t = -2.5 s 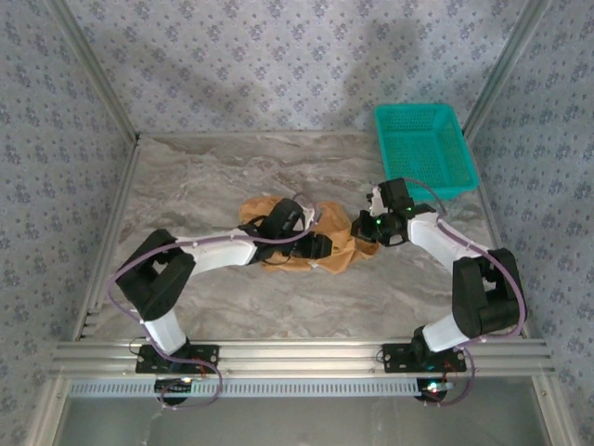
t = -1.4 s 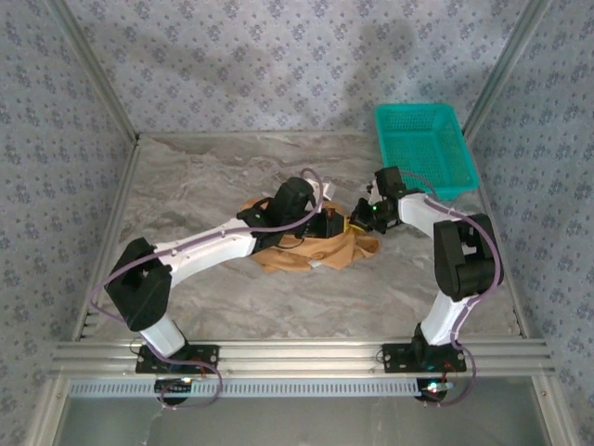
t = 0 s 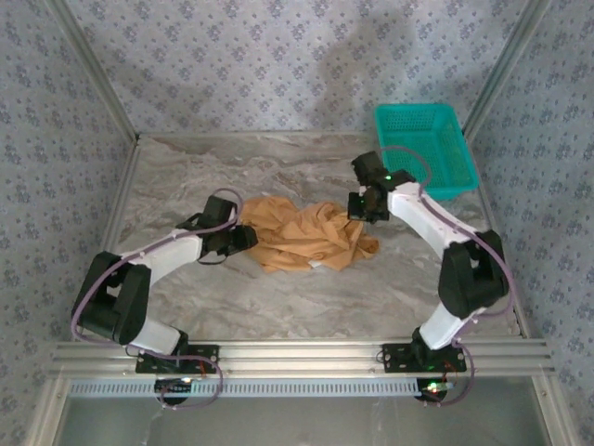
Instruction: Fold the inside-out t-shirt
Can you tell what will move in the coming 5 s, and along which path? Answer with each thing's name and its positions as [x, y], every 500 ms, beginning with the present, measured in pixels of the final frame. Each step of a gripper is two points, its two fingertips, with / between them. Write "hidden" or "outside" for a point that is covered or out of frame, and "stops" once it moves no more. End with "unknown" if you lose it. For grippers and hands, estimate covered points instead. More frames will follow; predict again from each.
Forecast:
orange t-shirt: [305, 235] [310, 234] [311, 231] [308, 212] [288, 183] [292, 213] [301, 232] [299, 228] [294, 217] [292, 212] [294, 209]
robot's left gripper: [243, 245]/[254, 240] [228, 238]/[240, 232] [248, 236]/[255, 231] [219, 174]/[219, 174] [170, 145]/[170, 145] [213, 128]/[213, 128] [221, 164]/[237, 160] [254, 263]/[270, 260] [224, 238]/[235, 232] [279, 244]/[297, 249] [304, 256]/[305, 256]
robot's right gripper: [360, 215]/[360, 215] [389, 211]/[389, 211] [382, 210]/[382, 210] [402, 169]/[402, 169] [430, 134]/[430, 134] [416, 121]/[416, 121] [361, 154]/[377, 164] [332, 266]/[348, 267] [343, 225]/[354, 228] [350, 239]/[363, 242] [333, 257]/[346, 259]

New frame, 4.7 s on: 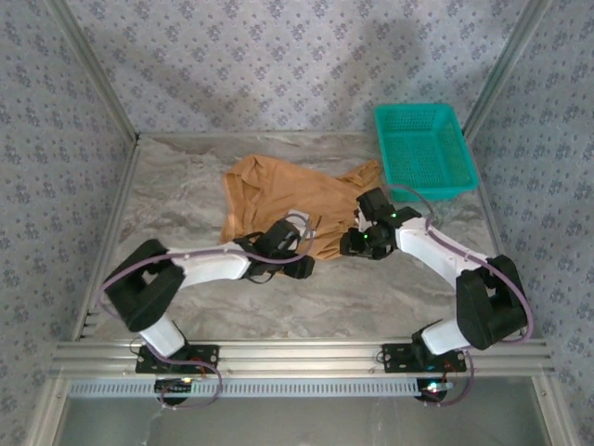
robot's left gripper: [290, 258]/[309, 265] [300, 256]/[300, 256] [289, 224]/[289, 224] [281, 221]/[281, 221] [300, 222]/[300, 222] [300, 218]/[300, 218] [291, 225]/[291, 225] [287, 244]/[287, 244] stops
robot's right gripper: [344, 251]/[357, 253] [327, 258]/[341, 260] [333, 235]/[333, 235] [358, 232]/[358, 232] [344, 215]/[356, 218] [309, 230]/[309, 230] [312, 215]/[337, 222] [327, 220]/[351, 227] [319, 233]/[319, 233] [305, 221]/[315, 223] [313, 225]/[313, 225]

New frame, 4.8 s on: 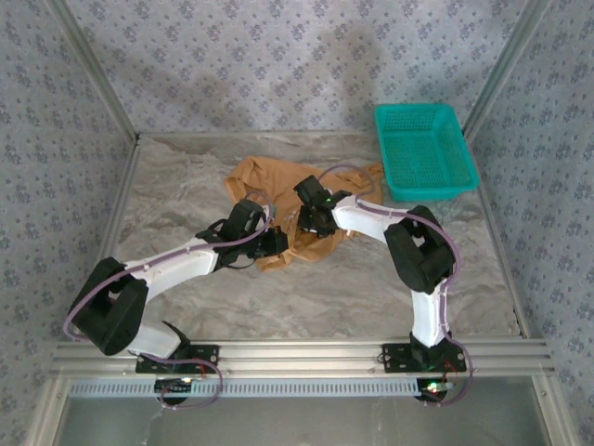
robot's left gripper: [288, 243]/[288, 243] [288, 234]/[288, 234] [291, 222]/[291, 222] [308, 232]/[308, 232] [306, 232]/[306, 232] [305, 232]/[305, 232] [322, 233]/[322, 233] [319, 233]/[319, 233] [318, 235]/[318, 235] [317, 236]/[317, 236] [312, 230]/[312, 230]
robot's right gripper: [307, 224]/[316, 225] [314, 220]/[314, 220] [339, 211]/[339, 211] [350, 258]/[359, 261] [321, 243]/[335, 243] [338, 239]/[338, 239] [362, 229]/[362, 229] [341, 245]/[342, 245] [334, 241]/[341, 241] [334, 237]/[344, 238] [335, 224]/[335, 224]

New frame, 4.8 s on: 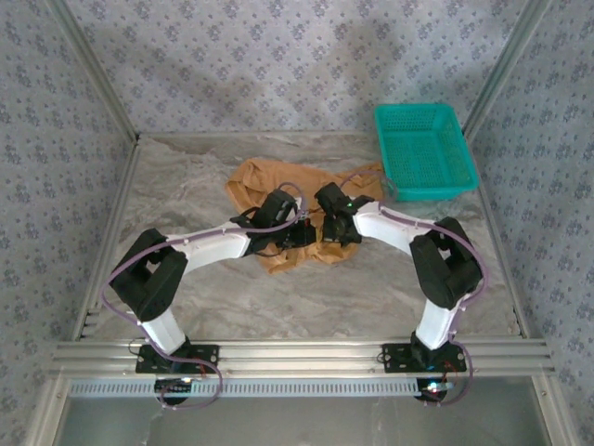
orange t-shirt: [303, 211] [303, 210] [303, 210] [296, 206] [286, 201] [272, 199] [267, 202] [267, 203] [264, 201] stops
robot's left gripper: [315, 237]/[315, 237] [310, 216]/[310, 216] [290, 221]/[305, 216] [273, 209]/[285, 202] [250, 190]/[254, 187] [216, 194]/[217, 193] [228, 201]/[230, 199] [227, 206]/[230, 204] [235, 230]/[238, 229] [266, 245]/[277, 241] [293, 248]/[304, 242]
robot's right gripper: [339, 235]/[339, 235] [332, 211]/[332, 211] [345, 232]/[345, 232] [322, 185]/[322, 185] [329, 209]/[329, 209] [346, 263]/[351, 263] [320, 250]/[331, 251] [294, 248]/[308, 244] [297, 256]/[306, 250] [308, 232]/[308, 232] [305, 227]/[305, 227]

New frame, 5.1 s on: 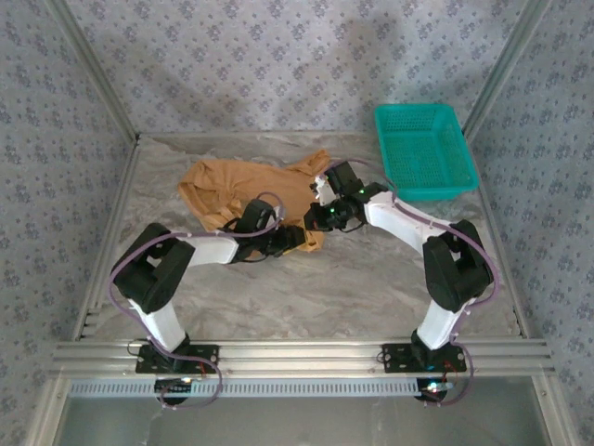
orange t-shirt: [261, 199] [268, 203] [271, 208] [272, 209] [272, 209] [272, 208] [273, 206] [274, 206] [274, 207] stops
robot's left gripper: [296, 246]/[306, 240] [319, 250]/[319, 250] [297, 259]/[308, 262] [301, 264]/[309, 263] [311, 272]/[322, 270] [313, 273]/[314, 272] [324, 237]/[324, 237] [277, 245]/[286, 244] [243, 266]/[257, 260] [268, 258]/[278, 254] [253, 235]/[253, 235]
robot's right gripper: [305, 227]/[305, 227] [330, 215]/[330, 215] [333, 216]/[334, 217] [323, 261]/[334, 261] [324, 260]/[324, 260] [321, 257]/[321, 257] [338, 225]/[338, 225] [341, 208]/[355, 215] [327, 252]/[346, 254] [331, 251]/[345, 253] [347, 237]/[347, 237]

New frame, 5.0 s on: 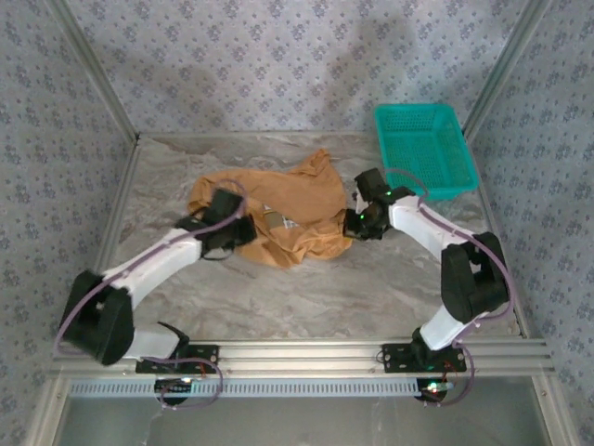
orange t-shirt: [277, 211] [295, 199] [285, 206] [281, 209] [278, 211] [277, 212] [276, 211] [284, 198] [288, 163] [288, 163] [305, 212]
robot's left gripper: [252, 233]/[252, 233] [193, 194]/[193, 194] [212, 236]/[212, 236] [236, 246]/[251, 248] [256, 261]/[272, 264] [240, 263]/[252, 266] [233, 265]/[234, 265] [219, 231]/[219, 231] [170, 115]/[170, 115] [138, 113]/[138, 113] [166, 141]/[166, 141]
robot's right gripper: [348, 235]/[348, 235] [382, 198]/[382, 199] [374, 205]/[374, 205] [370, 219]/[370, 219] [370, 219]/[370, 219] [371, 219]/[372, 219] [374, 218]/[374, 218] [375, 204]/[375, 204] [389, 95]/[389, 95] [438, 103]/[438, 103] [425, 121]/[425, 121]

